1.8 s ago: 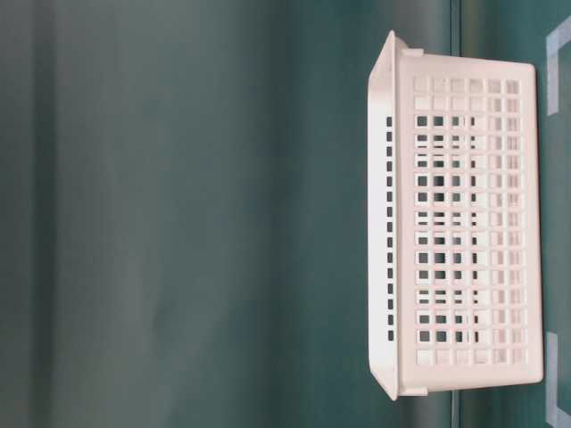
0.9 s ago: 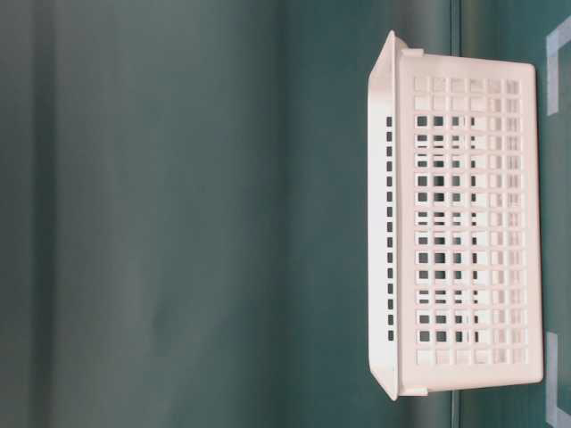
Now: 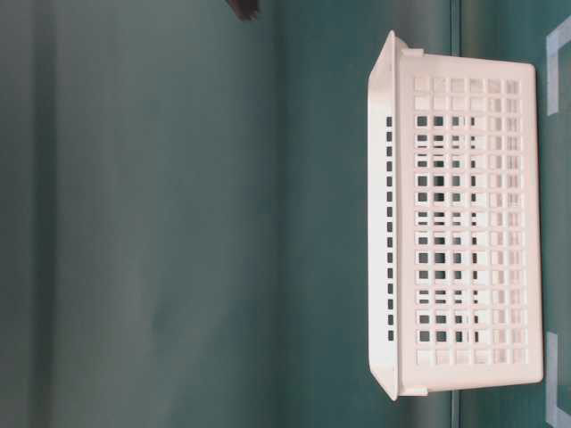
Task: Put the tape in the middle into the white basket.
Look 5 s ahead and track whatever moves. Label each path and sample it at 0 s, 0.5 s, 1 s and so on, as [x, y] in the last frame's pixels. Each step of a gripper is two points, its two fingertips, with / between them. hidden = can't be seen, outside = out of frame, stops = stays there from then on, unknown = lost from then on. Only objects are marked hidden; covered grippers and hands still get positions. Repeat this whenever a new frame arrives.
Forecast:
black gripper: [250, 17]/[266, 0] [320, 85]/[335, 51] [396, 112]/[414, 84] [472, 139]/[493, 117] [547, 166]/[569, 150] [555, 174]/[569, 158] [563, 183]/[569, 166] [569, 191]/[569, 174] [569, 197]/[569, 182] [569, 203]/[569, 189] [569, 203]/[569, 189]

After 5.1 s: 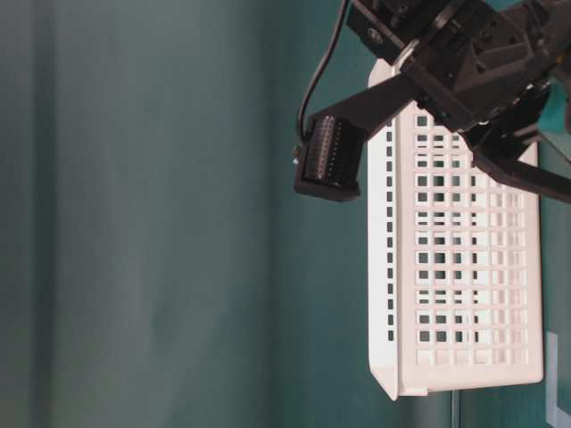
teal tape roll: hidden hidden hidden [557, 205] [485, 196] [413, 182] [365, 170] [338, 149] [343, 140] [411, 136] [505, 133]
black gripper: [569, 203]/[569, 189] [569, 198]/[569, 185] [569, 205]/[569, 199] [568, 210]/[569, 206] [494, 199]/[504, 196] [421, 185]/[432, 184] [369, 177]/[377, 176] [340, 162]/[346, 161] [344, 154]/[351, 153] [352, 142]/[359, 152] [350, 124]/[361, 141]

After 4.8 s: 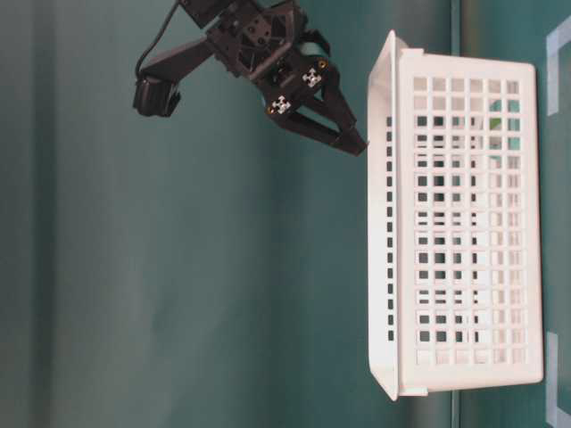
teal tape roll: [504, 130] [506, 137] [508, 143] stops
black gripper: [354, 126]/[363, 151] [345, 122]/[358, 127] [337, 119]/[354, 107] outside outside outside outside outside outside outside outside

